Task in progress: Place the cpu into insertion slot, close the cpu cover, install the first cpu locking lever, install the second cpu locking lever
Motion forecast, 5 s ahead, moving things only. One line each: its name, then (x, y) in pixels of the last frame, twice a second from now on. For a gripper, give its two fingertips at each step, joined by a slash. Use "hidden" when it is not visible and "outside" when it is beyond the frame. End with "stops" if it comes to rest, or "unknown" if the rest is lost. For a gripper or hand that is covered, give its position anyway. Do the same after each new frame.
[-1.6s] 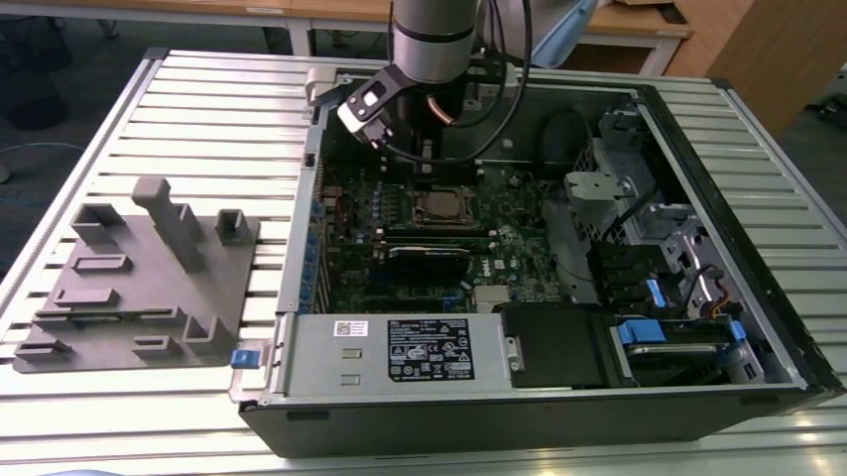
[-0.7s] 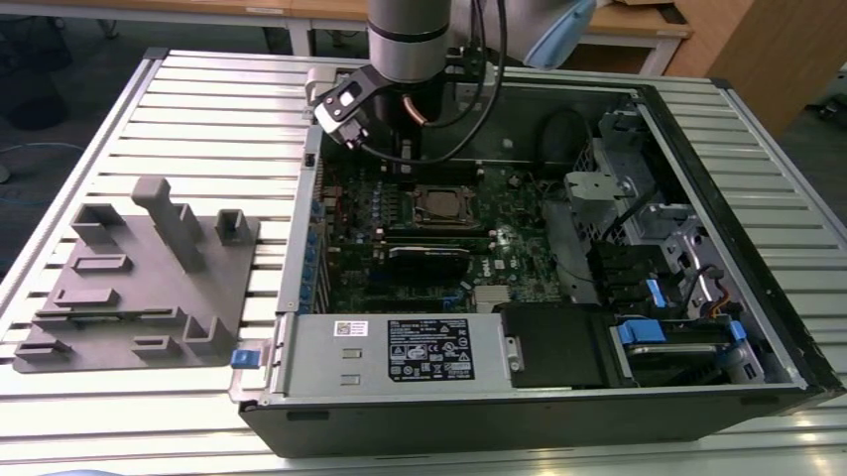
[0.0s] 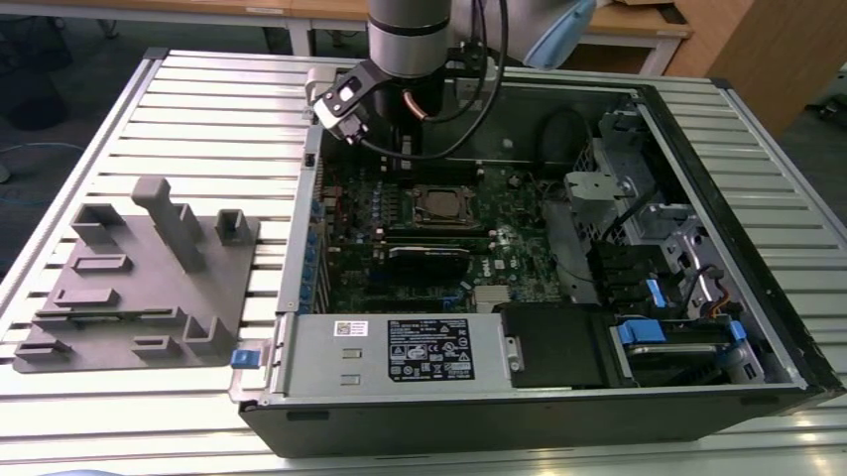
gripper: (408, 192)/(408, 192) (408, 189)/(408, 188) (408, 188)/(408, 188) (401, 188)/(401, 188) (396, 188)/(396, 188) (396, 188)/(396, 188) (396, 186)/(396, 186) (395, 186)/(395, 185) (390, 184)/(390, 183) stops

